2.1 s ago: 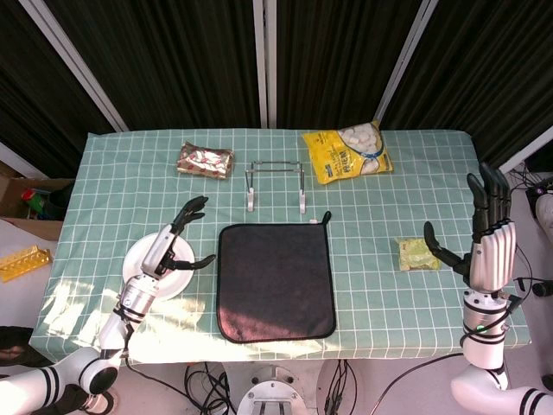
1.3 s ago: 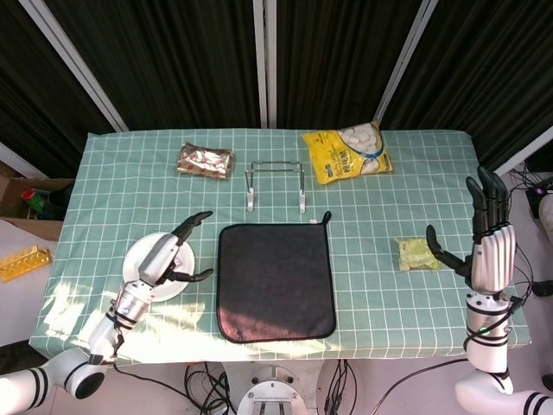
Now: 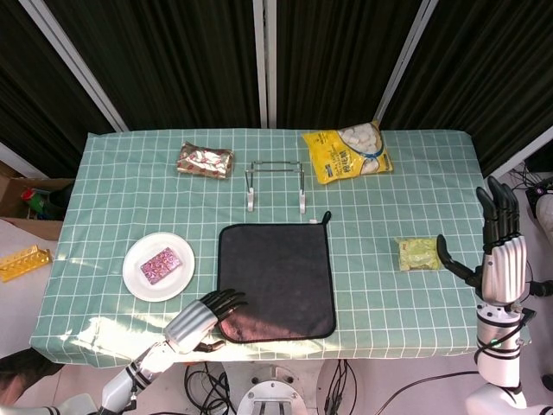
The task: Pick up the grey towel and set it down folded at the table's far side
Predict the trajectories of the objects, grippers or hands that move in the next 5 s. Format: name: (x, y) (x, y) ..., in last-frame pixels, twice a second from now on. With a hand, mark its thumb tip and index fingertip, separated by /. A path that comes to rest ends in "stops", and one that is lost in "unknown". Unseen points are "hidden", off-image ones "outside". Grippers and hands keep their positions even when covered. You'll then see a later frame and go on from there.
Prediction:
grey and blue towel: (276, 282) (276, 282) (276, 282) (276, 281) (276, 281) (277, 281) (281, 276) (286, 271) (288, 265) (289, 262) (290, 261)
left robot hand: (225, 342)/(246, 303) (232, 339)/(252, 303) (227, 337)/(248, 303) (230, 333)/(247, 305) (236, 327)/(247, 309) (241, 326)/(248, 312) (258, 311)/(265, 295) (274, 293)/(281, 277) (280, 276)/(286, 258) (278, 266)/(284, 248) (276, 265)/(281, 248)
right robot hand: (440, 235)/(479, 188) (442, 239)/(481, 191) (443, 239)/(480, 193) (444, 239)/(480, 194) (445, 242)/(479, 197) (440, 253)/(467, 207) (399, 298)/(404, 250) (357, 335)/(352, 285) (328, 340)/(328, 290) (318, 334)/(325, 284) (326, 322)/(335, 282)

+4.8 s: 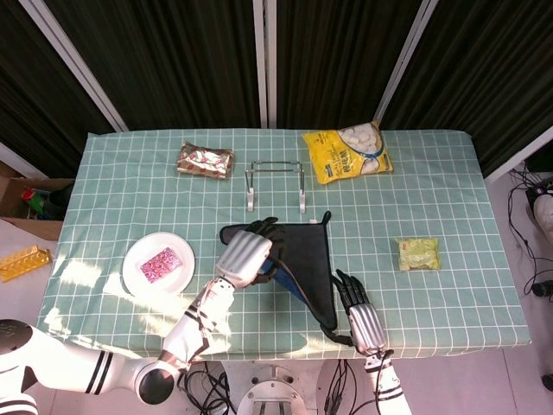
grey and blue towel: (289, 262) (292, 260) (296, 255) (289, 235) (270, 200) (271, 180) (269, 169) (258, 171) (256, 177) (270, 189) (270, 189)
left robot hand: (277, 265)/(283, 247) (273, 265)/(278, 249) (263, 260)/(268, 246) (238, 232)/(244, 216) (213, 182)/(218, 166) (212, 152)/(217, 137) (208, 138)/(210, 121) (201, 131)/(194, 101) (203, 131)/(184, 90) (219, 146)/(194, 95) (220, 130)/(190, 85)
right robot hand: (321, 326)/(333, 278) (332, 316)/(338, 288) (347, 293)/(350, 278) (353, 247)/(354, 229) (337, 202)/(336, 180) (331, 172)/(332, 153) (326, 151)/(328, 129) (310, 139)/(323, 101) (304, 131)/(325, 80) (315, 130)/(339, 73) (333, 149)/(357, 88)

